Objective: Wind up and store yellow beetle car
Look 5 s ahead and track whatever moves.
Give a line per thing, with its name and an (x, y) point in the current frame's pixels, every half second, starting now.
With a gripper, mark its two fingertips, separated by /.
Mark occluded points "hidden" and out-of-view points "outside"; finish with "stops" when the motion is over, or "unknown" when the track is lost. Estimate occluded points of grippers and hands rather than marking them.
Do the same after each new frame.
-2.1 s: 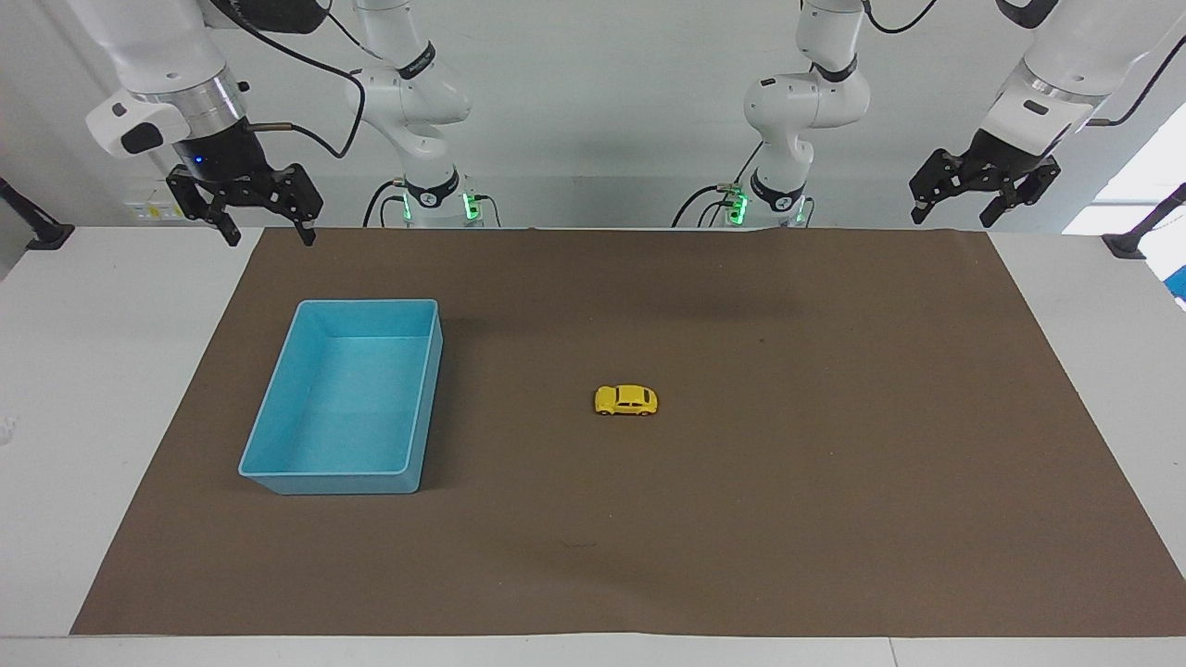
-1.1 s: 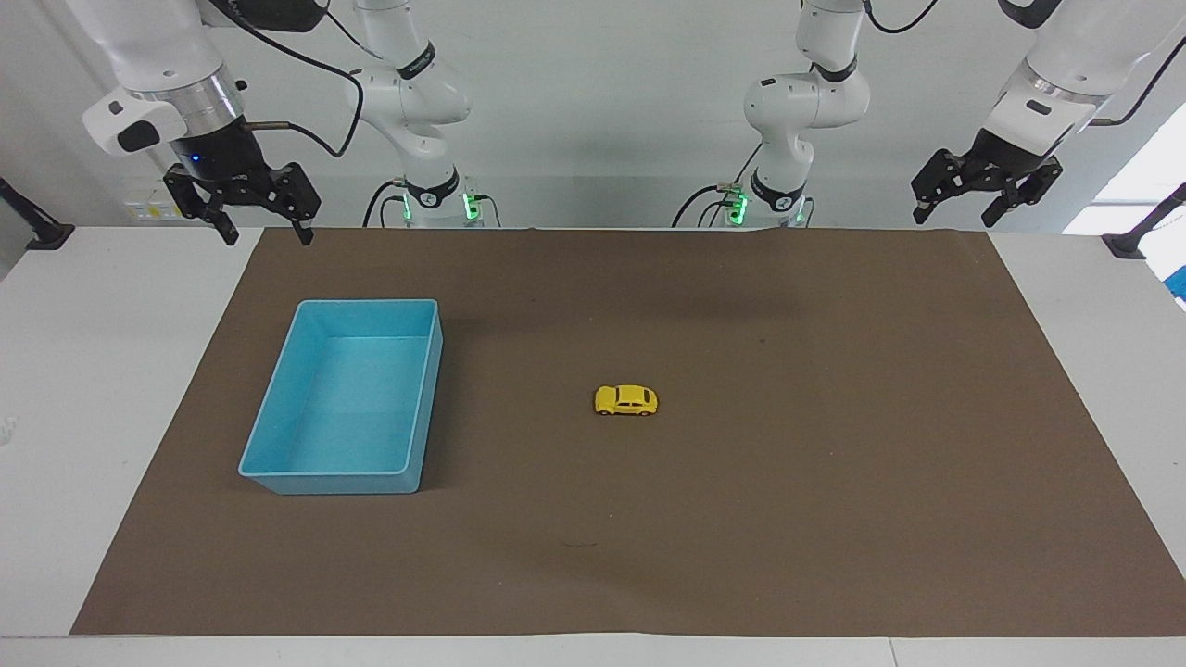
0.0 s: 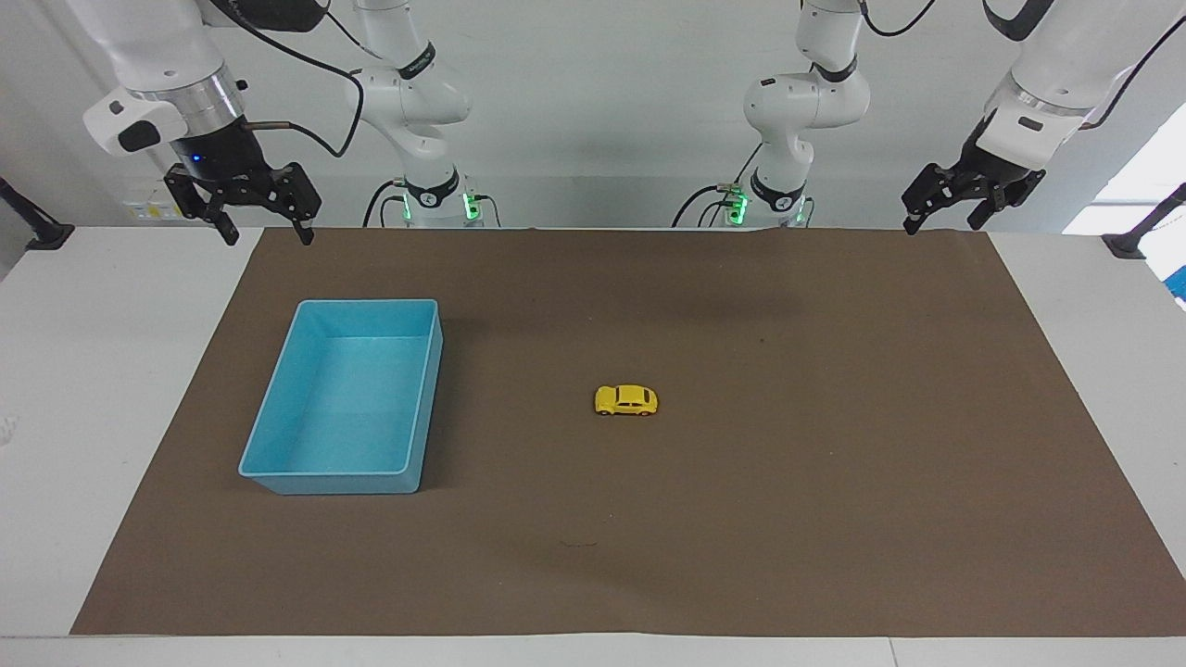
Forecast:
robot's left gripper: (913, 229)/(972, 224) (875, 245)/(932, 236) (852, 266)/(902, 250) (814, 293)/(846, 264) (786, 322)/(792, 283) (754, 351)/(749, 308) (698, 367)/(692, 323) (655, 390)/(651, 346) (639, 398)/(633, 354) (633, 417)/(627, 374) (628, 414)/(622, 370)

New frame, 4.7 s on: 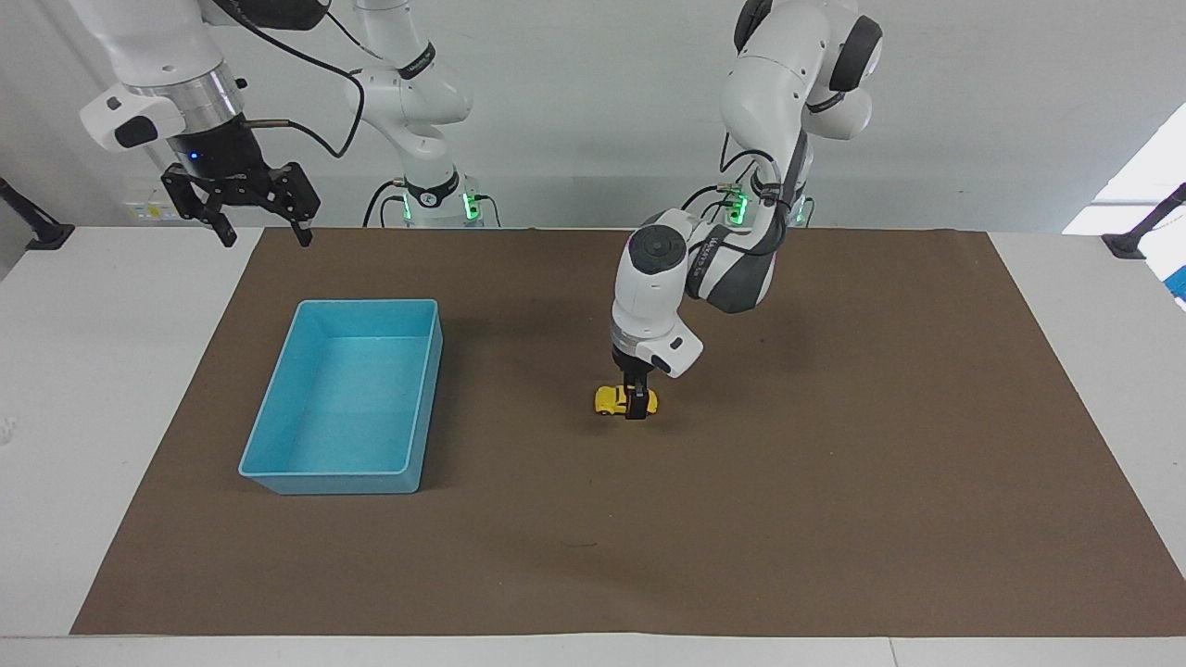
yellow beetle toy car: (626, 400) (626, 400) (626, 400) (626, 400) (625, 399) (627, 398) (653, 399) (680, 401) (684, 402) (641, 402) (487, 404)
robot's left gripper: (632, 417)/(626, 373) (627, 412)/(621, 369) (630, 412)/(622, 369) (632, 414)/(625, 371) (631, 408)/(626, 380) (632, 405)/(628, 387) (656, 407)/(652, 388) (689, 409)/(685, 390) (709, 410)/(704, 391) (730, 414)/(719, 369) (737, 403)/(726, 357)

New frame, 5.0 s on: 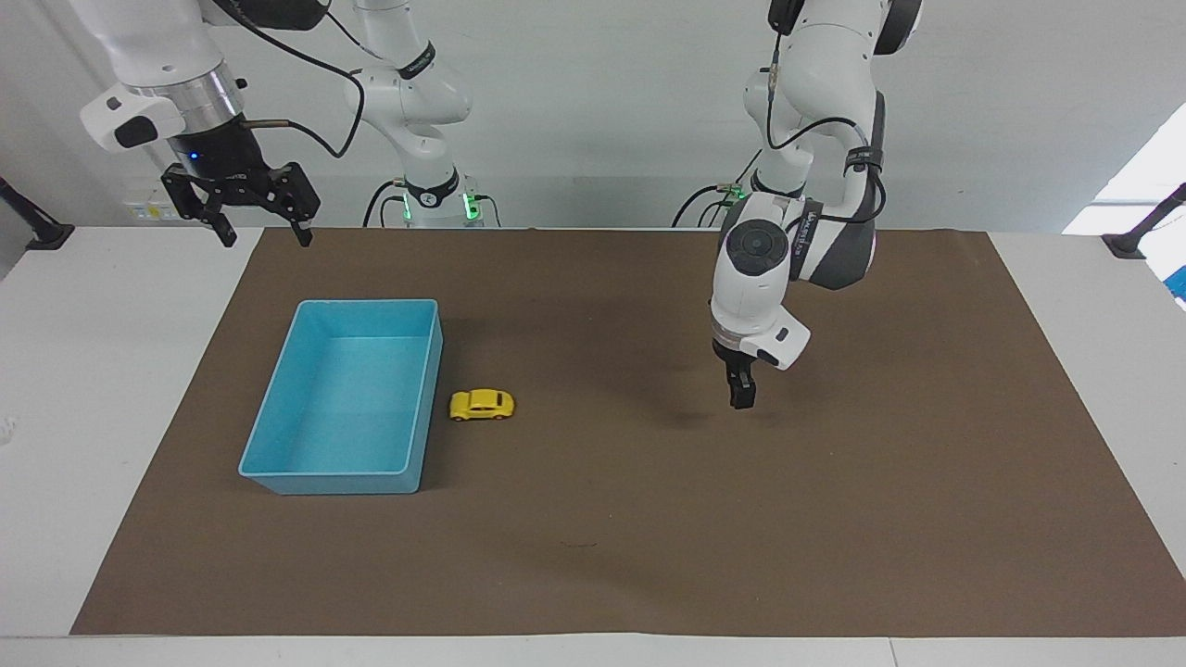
robot's left gripper: (737, 403)/(726, 357) (750, 408)/(738, 362) (761, 408)/(752, 361) (823, 396)/(822, 349) (865, 379)/(876, 335) (892, 362)/(924, 328) (905, 340)/(958, 323) (933, 305)/(996, 300) (962, 250)/(1026, 247) (955, 229)/(1021, 227) (946, 223)/(1010, 224)
robot's right gripper: (233, 241)/(303, 242) (233, 241)/(303, 242) (239, 242)/(310, 241) (288, 236)/(360, 229) (321, 254)/(387, 226) (376, 297)/(418, 254) (412, 342)/(435, 292) (436, 364)/(452, 314) (445, 398)/(456, 349) (453, 425)/(462, 377) (456, 428)/(464, 382)

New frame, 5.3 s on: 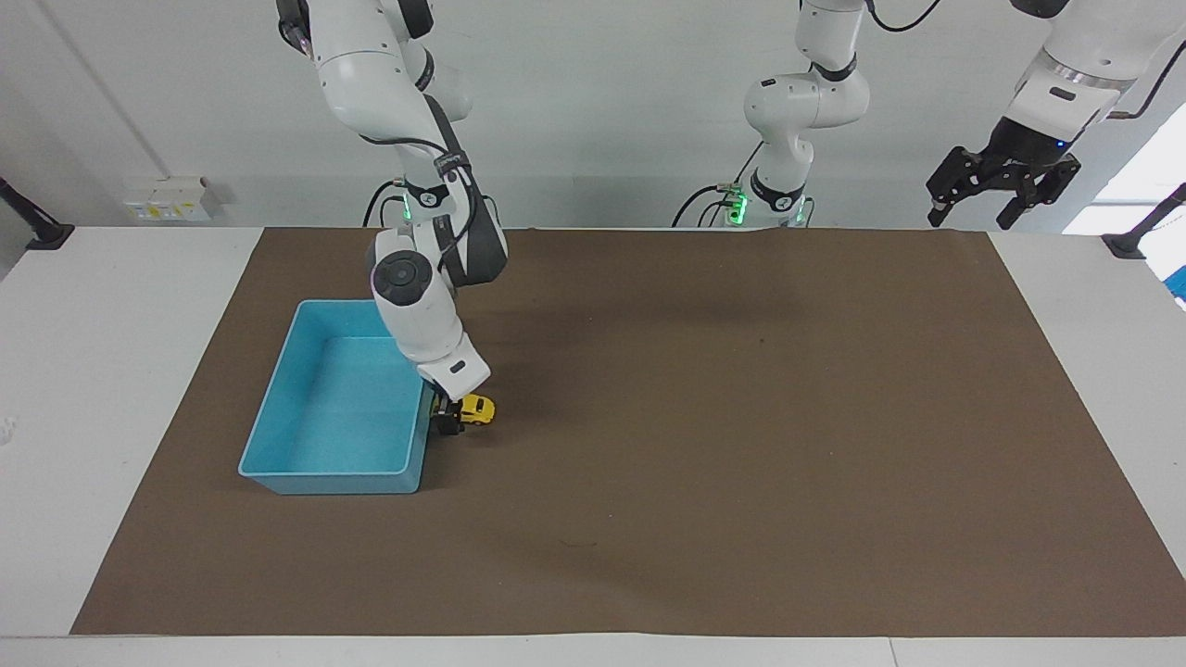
yellow beetle toy car: (461, 408) (461, 408) (461, 408) (461, 405) (461, 402) (458, 385) (444, 360) (407, 343) (338, 347) (342, 353) (349, 363)
robot's right gripper: (457, 428)/(465, 382) (456, 428)/(464, 382) (458, 424)/(464, 387) (460, 418)/(464, 396) (459, 415)/(463, 393) (455, 397)/(459, 374) (440, 371)/(445, 348) (404, 356)/(410, 333) (331, 359)/(336, 336) (336, 364)/(341, 342) (346, 374)/(351, 353)

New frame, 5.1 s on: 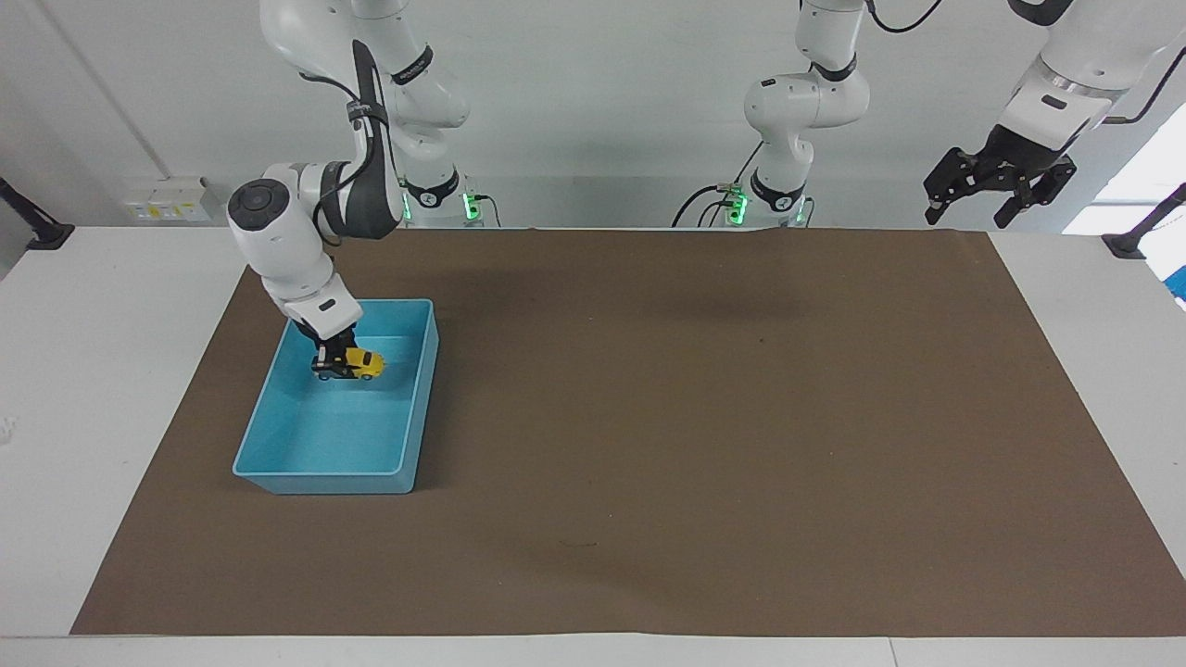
robot's right gripper: (346, 375)/(351, 354) (348, 387)/(353, 367) (348, 395)/(353, 375) (346, 403)/(355, 363) (336, 403)/(347, 360) (313, 395)/(328, 349) (294, 396)/(313, 349) (292, 395)/(311, 348) (288, 390)/(309, 344) (289, 381)/(310, 336) (311, 374)/(341, 329)

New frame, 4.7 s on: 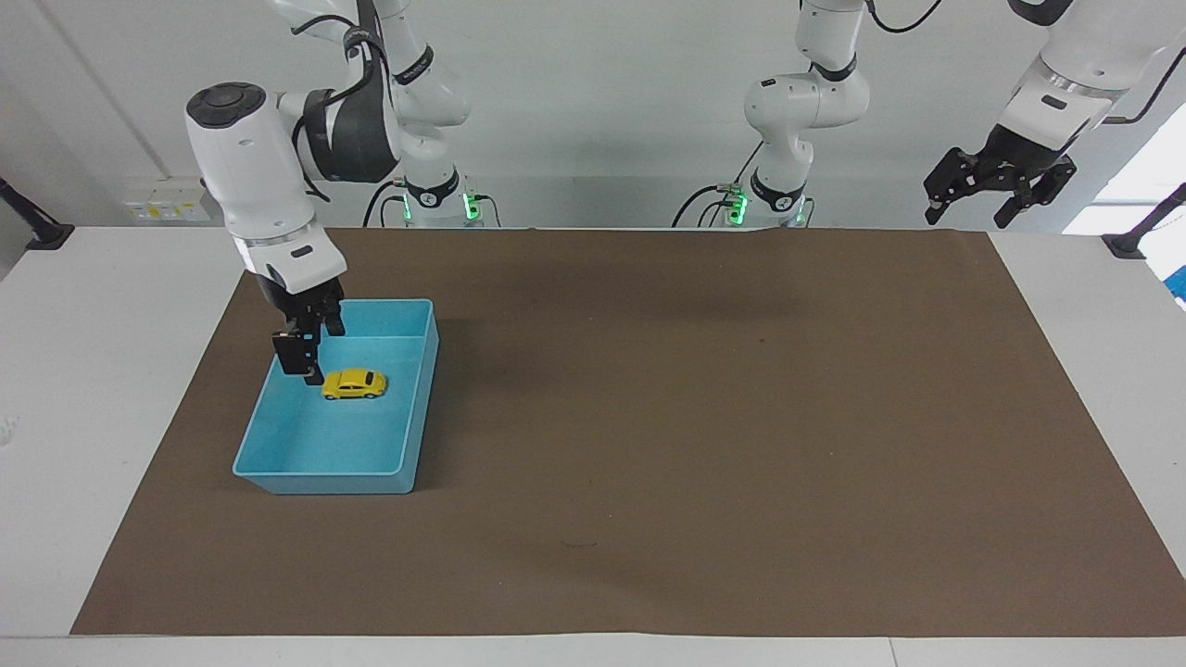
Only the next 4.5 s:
robot's right gripper: (316, 381)/(336, 336) (289, 350)/(329, 306) (265, 308)/(333, 279) (272, 276)/(342, 264) (261, 264)/(327, 255) (259, 246)/(326, 243) (259, 235)/(328, 236) stops

